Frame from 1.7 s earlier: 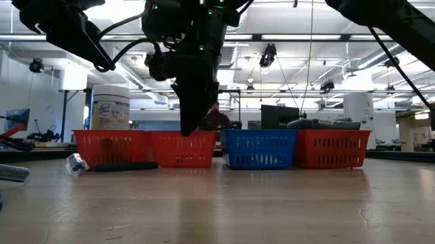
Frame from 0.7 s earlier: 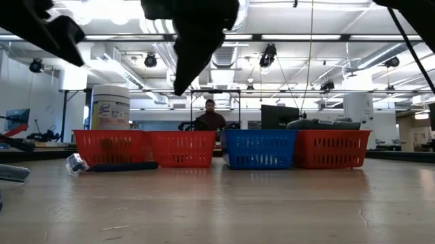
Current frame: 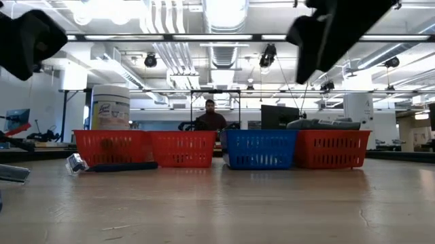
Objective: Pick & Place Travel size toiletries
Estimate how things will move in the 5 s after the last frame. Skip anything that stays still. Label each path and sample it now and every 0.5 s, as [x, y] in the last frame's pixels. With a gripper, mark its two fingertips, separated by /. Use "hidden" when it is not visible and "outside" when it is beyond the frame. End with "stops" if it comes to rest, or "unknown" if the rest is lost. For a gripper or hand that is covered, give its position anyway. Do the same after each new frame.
dark blue razor with clear cap: [8, 179] [8, 179] [8, 179] [11, 182] [122, 60] [177, 44] [204, 37] [210, 35] stops
robot's left gripper: [27, 75]/outside [16, 144]/outside [17, 191]/outside outside [131, 36]/[129, 34] [172, 50]/[171, 50] [199, 44]/[199, 43] [203, 42]/[203, 41] stops
robot's right gripper: [320, 68]/[300, 80] [354, 80]/[331, 94] [388, 94]/[362, 105] [377, 89]/[365, 100] outside/[286, 30] outside/[255, 37] [231, 7]/[247, 45] [233, 13]/[245, 43] [235, 20]/[242, 39] [236, 24]/[241, 36] [233, 17]/[242, 40]

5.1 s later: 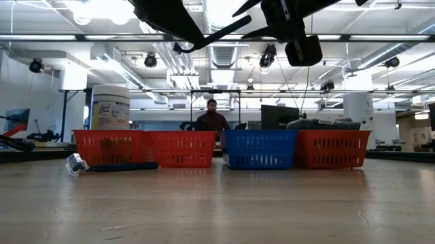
dark blue razor with clear cap: [213, 36] [212, 38] [211, 45] [213, 54] [213, 53] [213, 53] [193, 69] [180, 99] [181, 137] [182, 157] [182, 160]
robot's left gripper: [204, 44]/[204, 43] [203, 44]/[204, 43] [200, 40]/[202, 36] [171, 35]/[174, 29] [207, 55]/[211, 51] [211, 57]/[212, 56] [194, 72]/[194, 72] [187, 94]/[189, 93] [185, 129]/[191, 126] [170, 94]/[174, 89] [109, 141]/[108, 140]
robot's right gripper: [234, 18]/[241, 37] [237, 27]/[239, 30] [235, 34]/[236, 36] [235, 43]/[236, 45] [235, 41]/[236, 44] [235, 40]/[236, 43] [235, 29]/[240, 42] [261, 30]/[279, 56] [260, 26]/[280, 57] [267, 21]/[285, 53] [273, 28]/[290, 62]

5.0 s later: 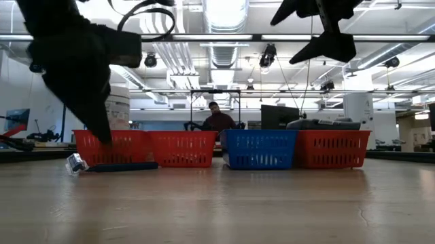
dark blue razor with clear cap: [111, 165] [111, 165] [112, 165] [114, 166] [145, 109] [178, 102] [185, 128] [184, 156] stops
robot's left gripper: [109, 138]/[109, 137] [105, 154]/[100, 160] [111, 163]/[110, 167] [117, 171]/[116, 171] [133, 124]/[133, 124] [188, 86]/[189, 85] [185, 128]/[189, 126] [151, 17]/[153, 10] [172, 30]/[173, 30] [132, 9]/[133, 9] [70, 3]/[70, 3]
robot's right gripper: [273, 25]/[290, 61] [276, 36]/[293, 68] [275, 36]/[293, 69] [276, 39]/[292, 69] [276, 29]/[291, 63] [270, 25]/[291, 60] [271, 26]/[290, 59] outside/[338, 3] [245, 28]/[252, 45] [268, 13]/[281, 18] [291, 27]/[304, 32]

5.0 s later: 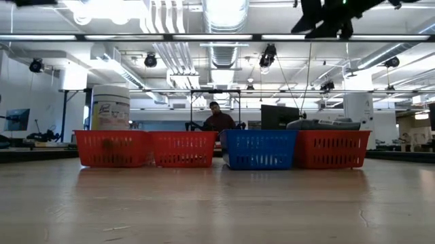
robot's left gripper: [69, 5]/[69, 5] [30, 54]/[35, 54] [31, 86]/[37, 87] outside outside outside stops
robot's right gripper: [291, 30]/[304, 35] [296, 65]/[306, 66] [317, 85]/[326, 85] [361, 104]/[378, 103] [396, 84]/[425, 86] [403, 83]/outside [404, 84]/outside [406, 83]/[433, 84] [388, 84]/[407, 86] [370, 94]/[385, 95] [368, 95]/[386, 96]

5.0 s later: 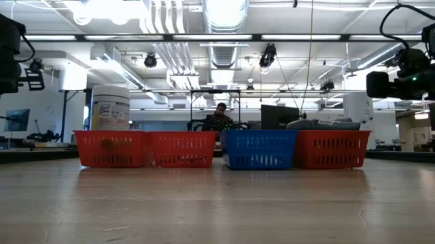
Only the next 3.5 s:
robot's left gripper: outside [74, 92]/[77, 91] [64, 93]/[68, 93] stops

